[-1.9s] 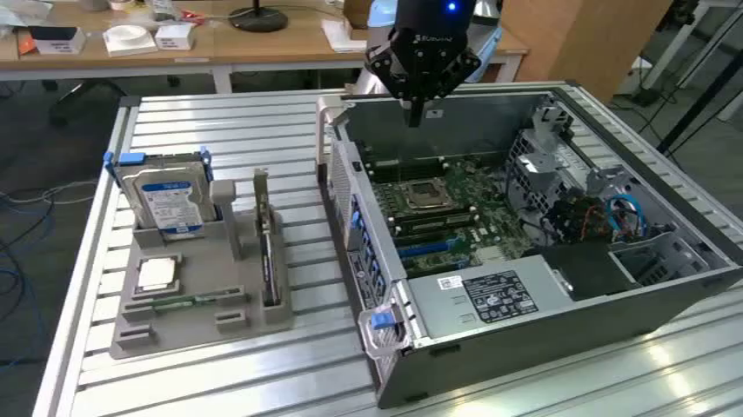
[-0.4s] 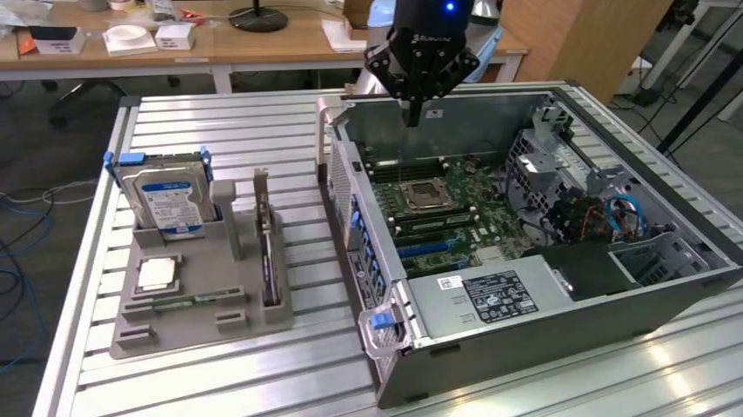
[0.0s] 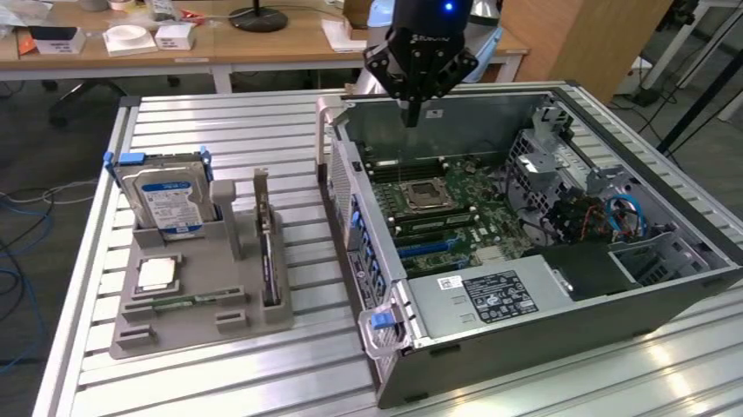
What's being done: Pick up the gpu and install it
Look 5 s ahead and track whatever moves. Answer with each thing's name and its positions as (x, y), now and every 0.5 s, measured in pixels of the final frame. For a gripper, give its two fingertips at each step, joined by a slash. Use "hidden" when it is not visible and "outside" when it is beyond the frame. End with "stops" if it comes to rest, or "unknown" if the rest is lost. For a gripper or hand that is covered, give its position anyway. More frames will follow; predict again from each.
gripper: (407, 124)/(407, 124) (406, 125)/(406, 125) (404, 125)/(404, 125) (402, 125)/(402, 125) (400, 125)/(400, 125) (399, 125)/(399, 125) (397, 126)/(397, 126) (396, 126)/(395, 126) (393, 126)/(393, 126) stops

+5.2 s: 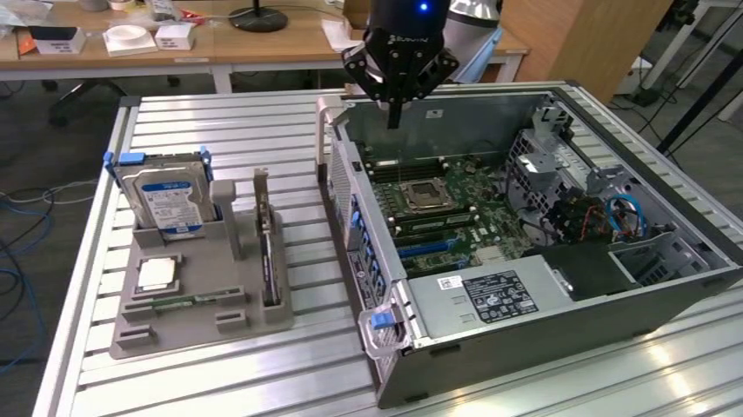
gripper: (389, 126)/(389, 126) (387, 126)/(387, 126) (385, 127)/(385, 127) (383, 127)/(382, 127) (380, 127)/(380, 127) (378, 127)/(378, 127) (376, 127)/(376, 127) stops

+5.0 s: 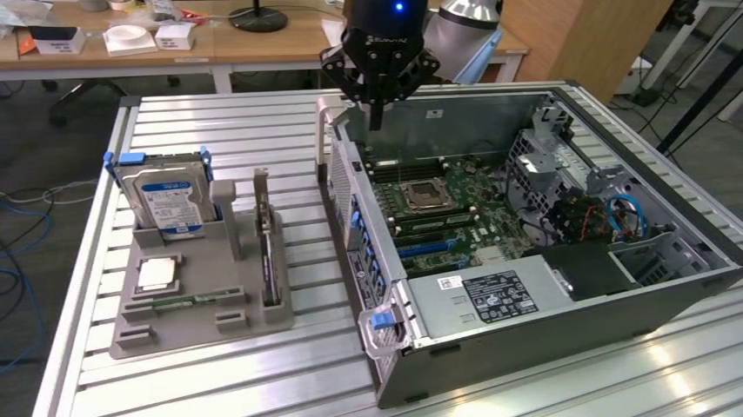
gripper: (372, 128)/(371, 128) (371, 128)/(371, 128) (371, 128)/(371, 128) (369, 128)/(369, 128) (365, 128)/(365, 129) (363, 129)/(362, 129) (360, 129)/(359, 129) stops

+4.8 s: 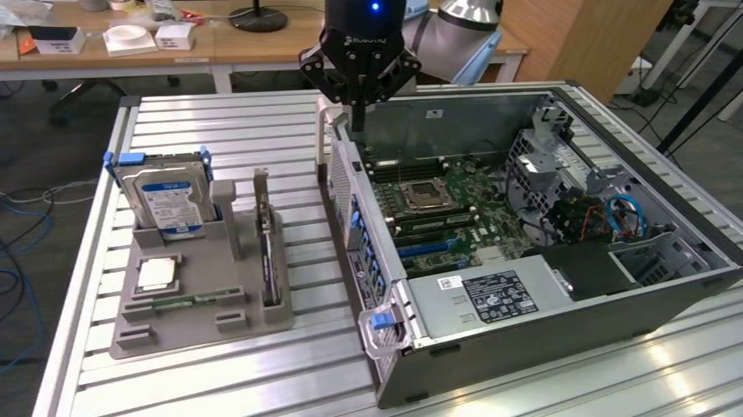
gripper: (355, 129)/(354, 129) (353, 130)/(352, 130) (351, 130)/(351, 130) (351, 130)/(350, 130) (350, 130)/(349, 130) (347, 130)/(347, 130) (342, 131)/(342, 131) (339, 131)/(339, 131) (335, 131)/(335, 131) (331, 131)/(330, 131) (327, 132)/(326, 132)

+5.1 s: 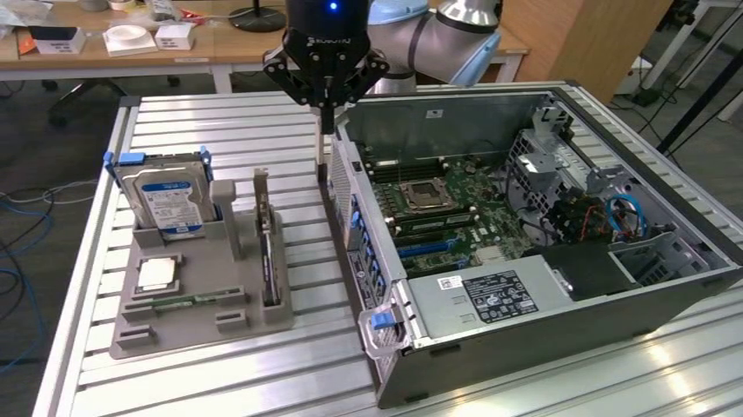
gripper: (326, 132)/(326, 132) (322, 132)/(322, 132) (320, 132)/(319, 132) (317, 133)/(317, 133) (315, 133)/(315, 133) (313, 133)/(313, 133) (310, 133)/(310, 133) (308, 133)/(307, 133) (306, 133)/(306, 133) (303, 134)/(303, 134) (300, 134)/(299, 134)

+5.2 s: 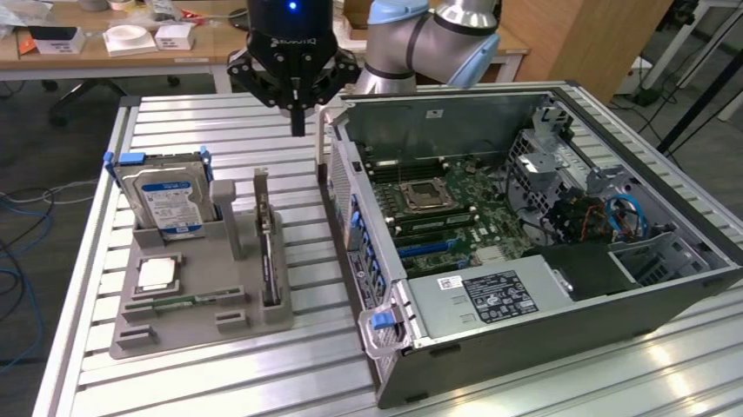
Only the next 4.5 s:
gripper: (298, 134)/(298, 134) (294, 135)/(293, 135) (289, 135)/(288, 135) (286, 135)/(285, 135) (282, 136)/(282, 136) (278, 136)/(277, 136) (275, 136)/(274, 136) (272, 136)/(271, 136) (269, 137)/(268, 137) (264, 137)/(264, 137)

